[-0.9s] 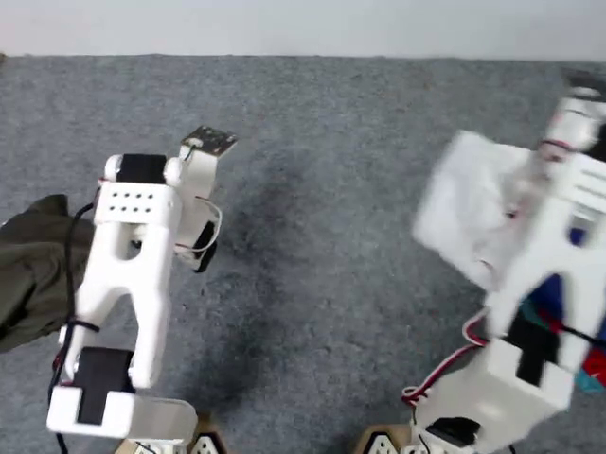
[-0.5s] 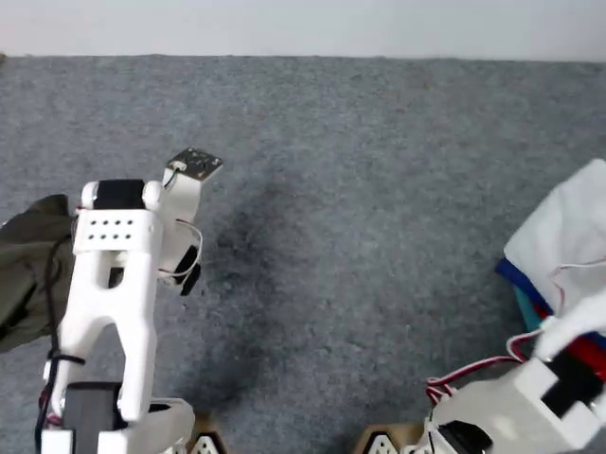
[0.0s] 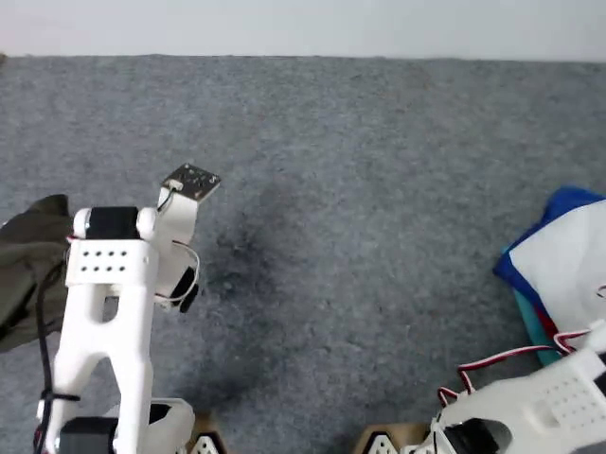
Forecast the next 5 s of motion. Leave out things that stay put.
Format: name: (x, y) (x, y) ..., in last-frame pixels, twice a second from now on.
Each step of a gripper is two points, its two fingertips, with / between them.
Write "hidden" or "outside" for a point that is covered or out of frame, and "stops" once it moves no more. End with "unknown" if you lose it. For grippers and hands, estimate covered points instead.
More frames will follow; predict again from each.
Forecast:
left gripper: (172, 310)/(155, 303) (167, 319)/(150, 311) (161, 328)/(145, 319) (161, 328)/(145, 319) (161, 329)/(145, 319) (162, 331)/(146, 321) (163, 333)/(147, 322) (163, 333)/(147, 323) (80, 315)/(62, 316) (30, 301)/(10, 312) (62, 283)/(39, 293)
right gripper: outside outside outside outside outside outside outside outside outside (455, 222)/(478, 225) (446, 233)/(467, 236)

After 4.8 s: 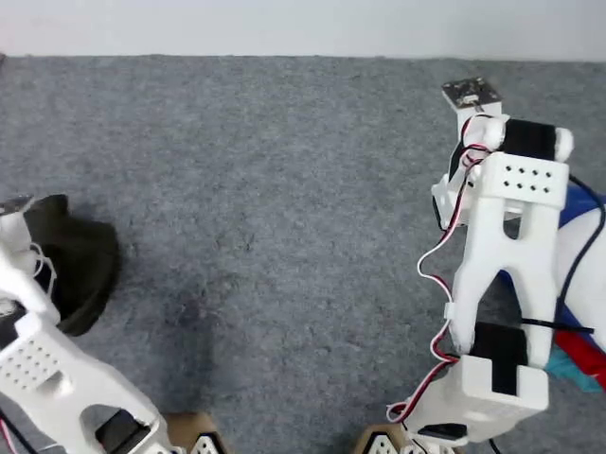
dark olive shirt: (51, 272) (51, 272) (51, 272) (51, 272) (77, 272) (140, 270) (203, 268) (236, 266) (221, 263) (225, 258) (244, 252)
left gripper: (40, 298)/(19, 312) (95, 260)/(70, 263) (89, 264)/(67, 267) (68, 278)/(50, 283) (76, 275)/(61, 281) (129, 247)/(114, 250) (182, 219)/(168, 218) (171, 229)/(154, 229) (64, 297)/(38, 304) (40, 313)/(13, 322) (45, 320)/(19, 325)
right gripper: (448, 229)/(470, 233) (442, 239)/(463, 241) (441, 241)/(462, 243) (441, 241)/(462, 243) (440, 241)/(460, 243) (436, 241)/(456, 242) (432, 241)/(452, 242) (401, 251)/(421, 246) (328, 277)/(349, 258) (337, 257)/(346, 247) (354, 234)/(362, 227)

